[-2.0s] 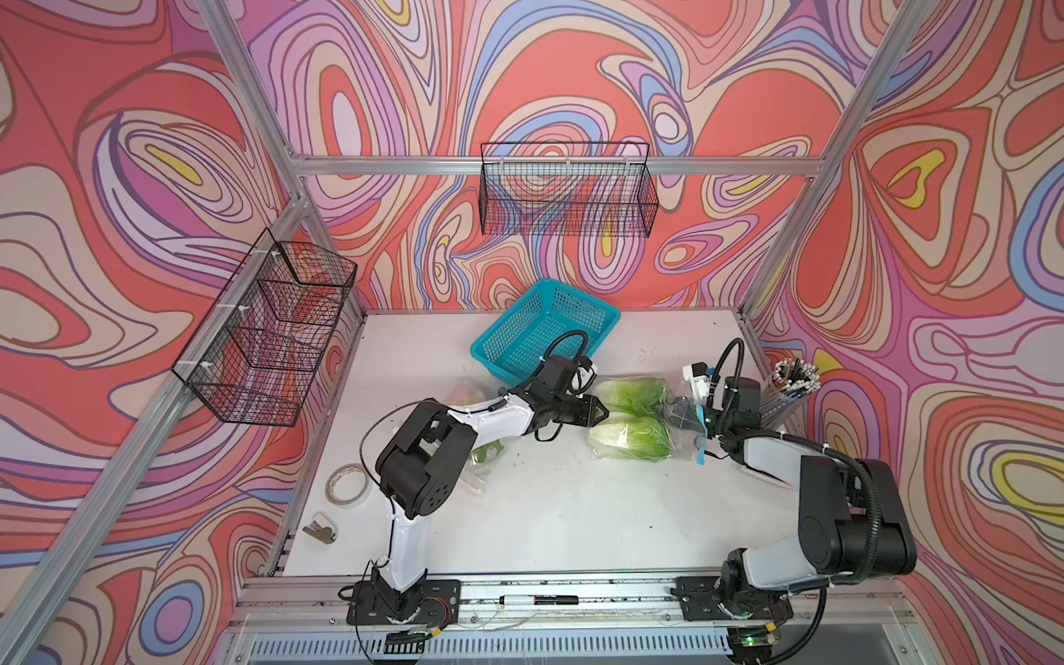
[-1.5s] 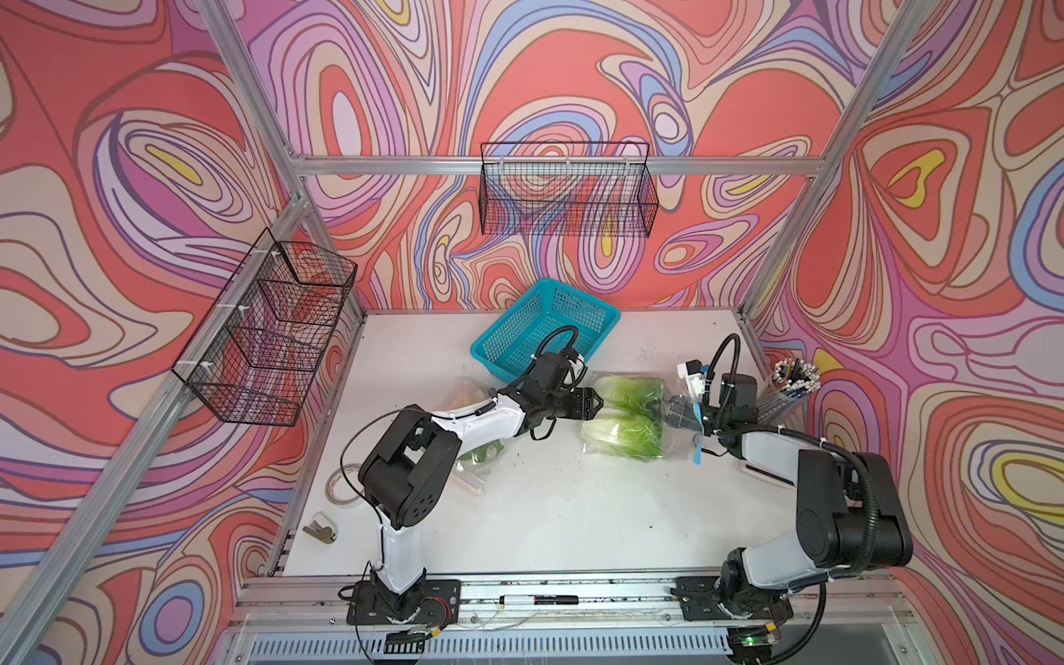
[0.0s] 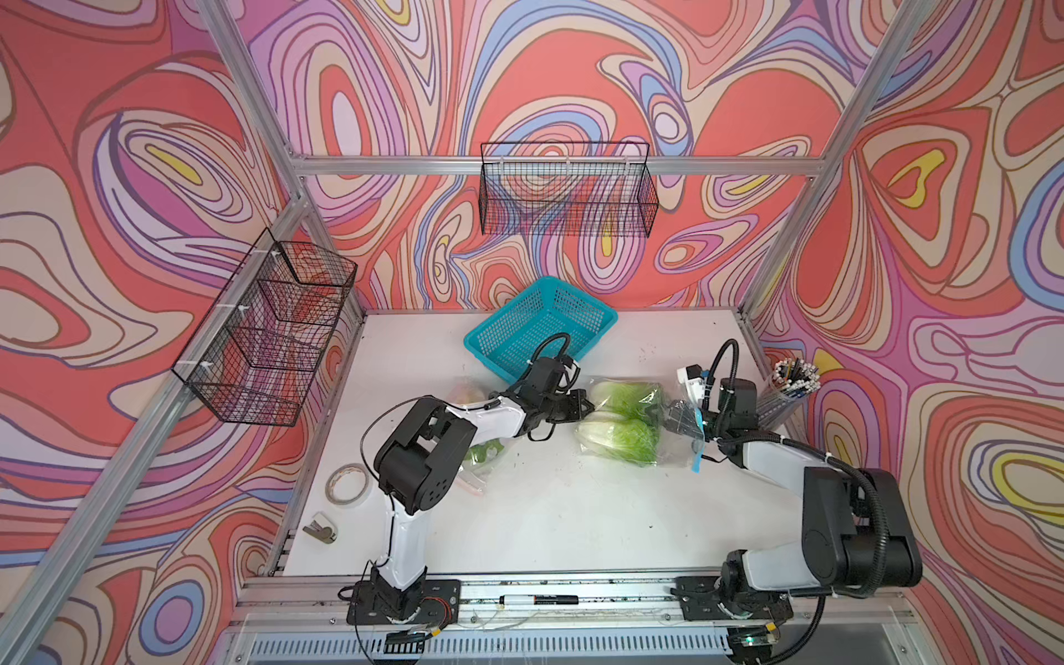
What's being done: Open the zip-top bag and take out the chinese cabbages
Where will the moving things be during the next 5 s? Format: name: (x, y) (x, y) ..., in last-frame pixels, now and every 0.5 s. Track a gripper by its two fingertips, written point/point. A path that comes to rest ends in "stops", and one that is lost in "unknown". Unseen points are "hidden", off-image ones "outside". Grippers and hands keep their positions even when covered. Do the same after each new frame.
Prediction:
clear zip-top bag with blue seal: (637, 422) (630, 427) (621, 427) (616, 426) (613, 424) stops
chinese cabbage: (627, 399) (628, 407) (633, 409) (640, 410) (651, 410) (670, 401) (700, 386) (708, 370) (679, 350) (617, 328) (574, 318)
chinese cabbage: (619, 439) (609, 444) (601, 443) (593, 441) (587, 439) (585, 435) stops
robot's left gripper: (593, 408)/(593, 408) (579, 408)/(579, 408) (563, 410)/(563, 410) (551, 414)/(552, 414) (546, 412)/(546, 412) (542, 412)/(542, 413) stops
robot's right gripper: (646, 409)/(646, 409) (651, 417)/(651, 417) (655, 413)/(655, 413) (666, 410)/(666, 410) (675, 399)/(675, 399) (697, 390)/(697, 390) (708, 374)/(708, 374) (718, 355)/(718, 355) (685, 335)/(685, 335) (622, 306)/(622, 306) (573, 304)/(573, 304)

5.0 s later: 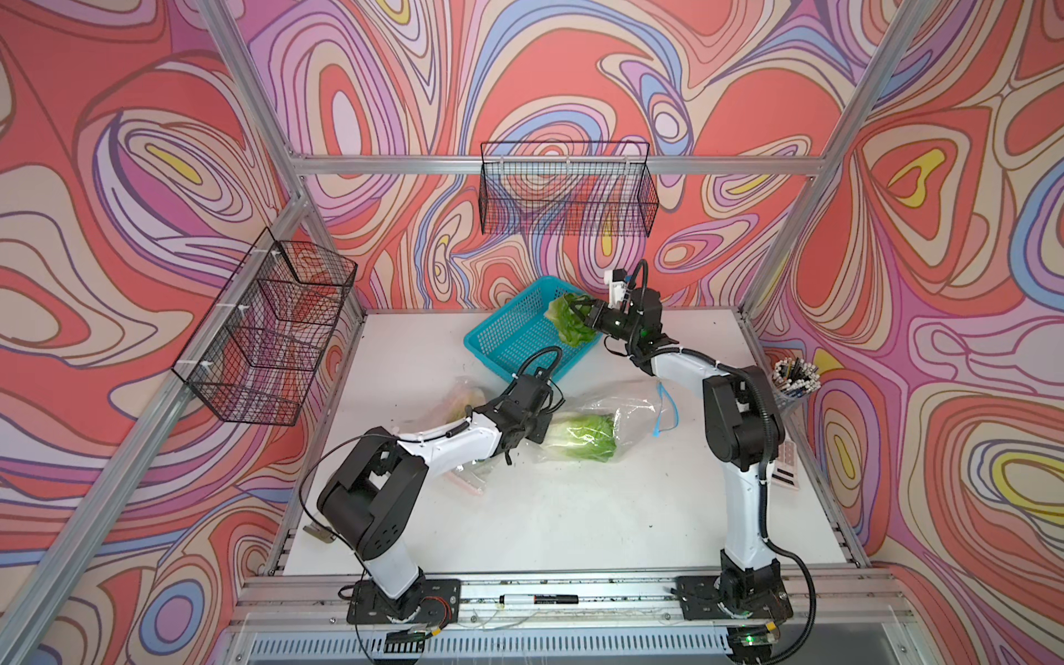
chinese cabbage: (572, 318) (564, 318) (571, 323) (585, 328) stops
robot's right gripper: (572, 303)/(572, 303) (561, 302)/(561, 302) (576, 316)/(576, 316) (596, 327)/(596, 327) (602, 321)/(602, 321) (600, 316)/(610, 320) (622, 304)/(644, 314) (663, 340)/(682, 348) (695, 372)/(705, 379) (685, 410)/(692, 416) (674, 418)/(679, 424)

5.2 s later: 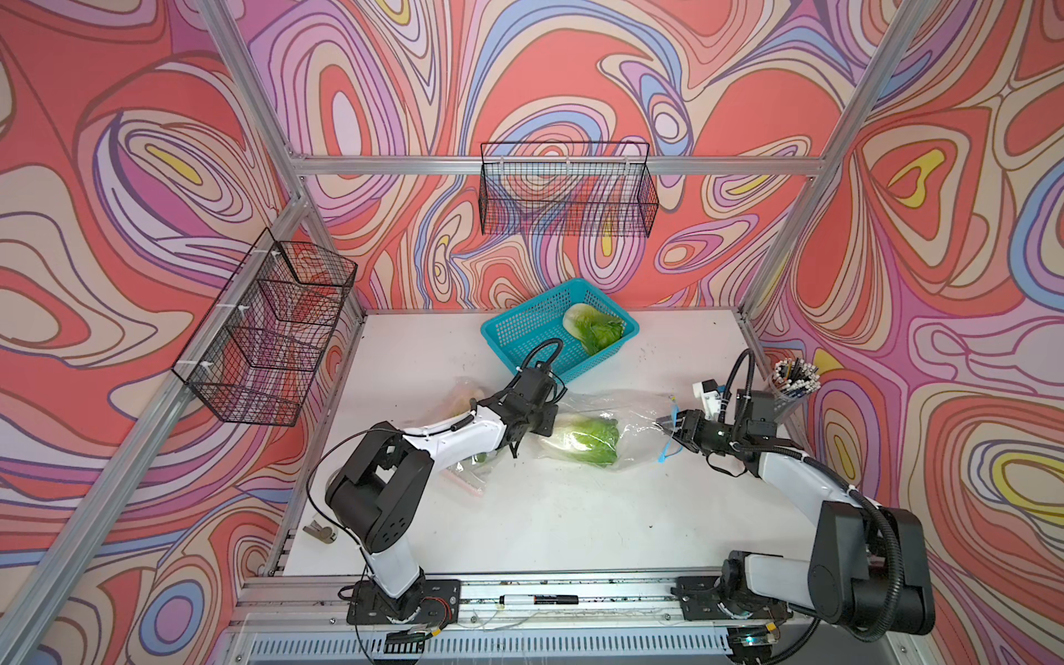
clear zip-top bag with blue seal: (612, 427) (607, 431) (602, 434) (602, 437) (600, 441) stops
robot's right gripper: (657, 422)/(662, 427) (633, 431)/(638, 436) (620, 442)/(624, 446) (622, 438)/(625, 443) (622, 449)/(626, 454) (620, 452)/(623, 457) (621, 448)/(621, 452) (619, 445)/(620, 450) (609, 450)/(611, 454) (612, 442)/(613, 448) (614, 453)/(615, 458)

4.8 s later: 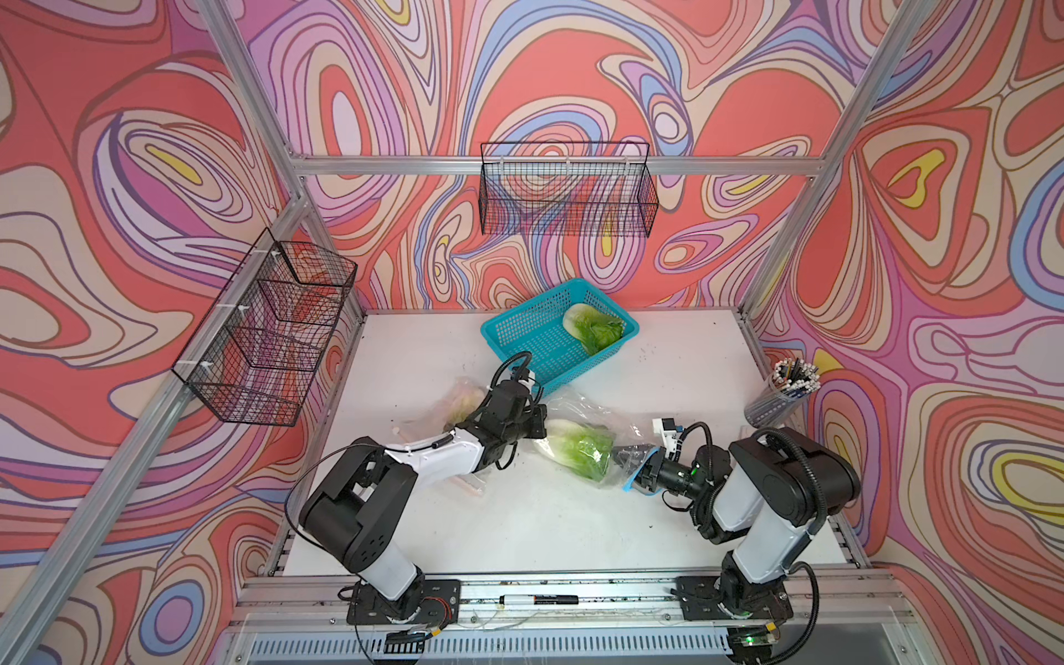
robot's right gripper: (613, 450)/(613, 456) (612, 450)/(614, 453) (611, 459)/(613, 462) (600, 457)/(602, 462) (585, 449)/(586, 454) (586, 446)/(586, 446) (599, 441)/(599, 441) (597, 452)/(600, 454) (598, 457)/(600, 458) (596, 459)/(598, 461) (587, 452)/(589, 455)

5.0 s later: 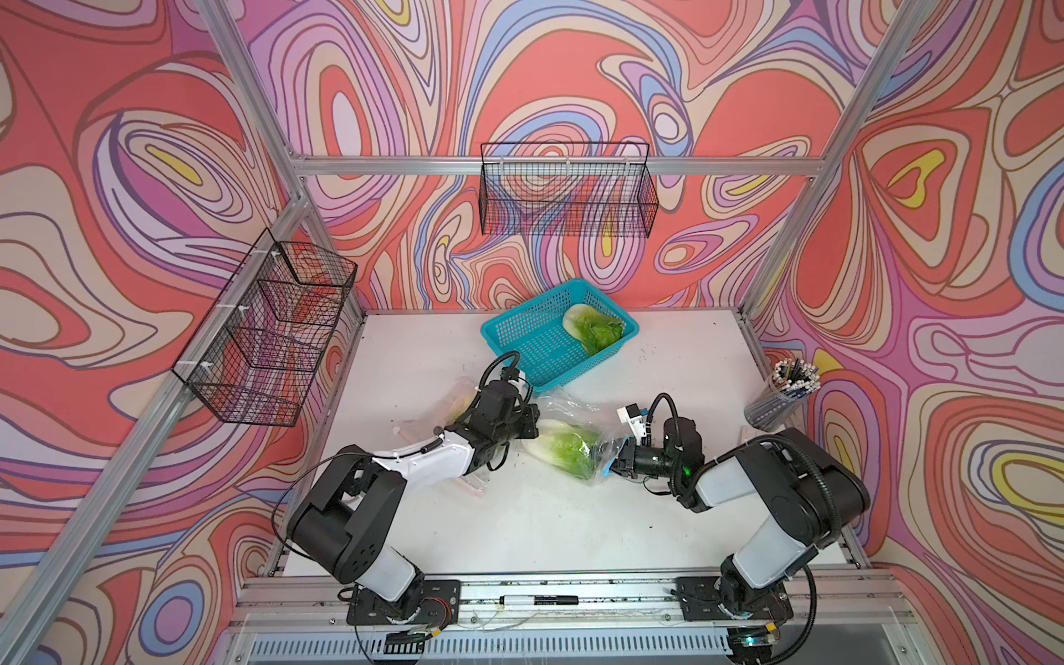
clear zip-top bag with blue seal: (574, 439) (572, 439) (579, 434) (587, 434) (592, 431) (593, 422) (596, 413) (598, 404) (593, 430) (588, 451) (588, 451)
chinese cabbage: (564, 449) (562, 447) (584, 438) (607, 432) (632, 421) (640, 404) (649, 388) (658, 372) (681, 351) (686, 333) (623, 329)
robot's left gripper: (539, 413)/(539, 413) (534, 415)/(535, 415) (526, 420)/(527, 420) (521, 422)/(521, 422) stops
robot's right gripper: (587, 452)/(589, 455) (585, 448)/(585, 448) (607, 439)/(607, 439) (629, 430)/(629, 430) (652, 415)/(652, 415) (663, 393)/(663, 393) (676, 365)/(676, 365) (684, 353)/(684, 353) (706, 321)/(706, 321) (692, 318)/(692, 318) (629, 315)/(629, 315)

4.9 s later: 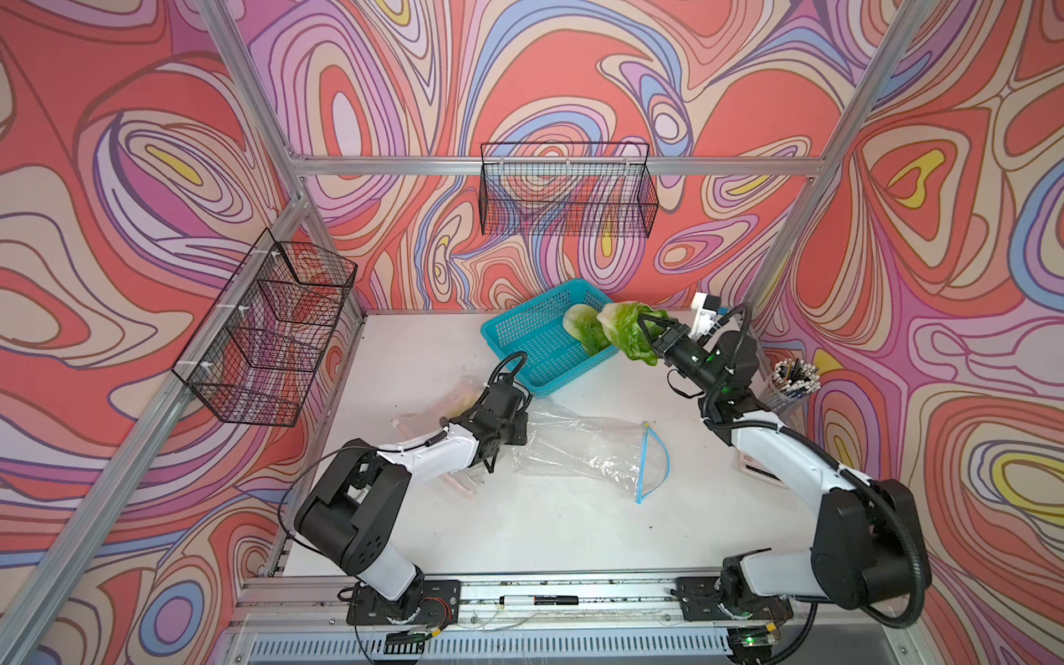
clear zip-top bag with blue seal: (588, 451) (588, 451) (588, 451) (588, 451) (589, 451) (598, 450) (621, 440) (655, 409) stops
chinese cabbage: (632, 329) (588, 329) (572, 331) (558, 333) (558, 338) (562, 344) (555, 351) stops
robot's left gripper: (516, 422)/(516, 422) (516, 419)/(516, 419) (516, 420)/(516, 420) (515, 420)/(516, 420) (515, 421)/(515, 421) (525, 416)/(525, 416) (553, 406)/(553, 406) (589, 379)/(589, 379) (552, 378)/(590, 370) (428, 384)/(470, 376) (411, 411)/(450, 403)
robot's right gripper: (639, 316)/(639, 316) (592, 315)/(592, 315) (563, 316)/(563, 316) (553, 323)/(553, 323) (554, 330)/(560, 332) (577, 305)/(594, 315) (632, 308)/(651, 319) (647, 328)/(668, 337) (638, 340)/(657, 346) (546, 394)/(564, 392) (498, 454)/(517, 450)

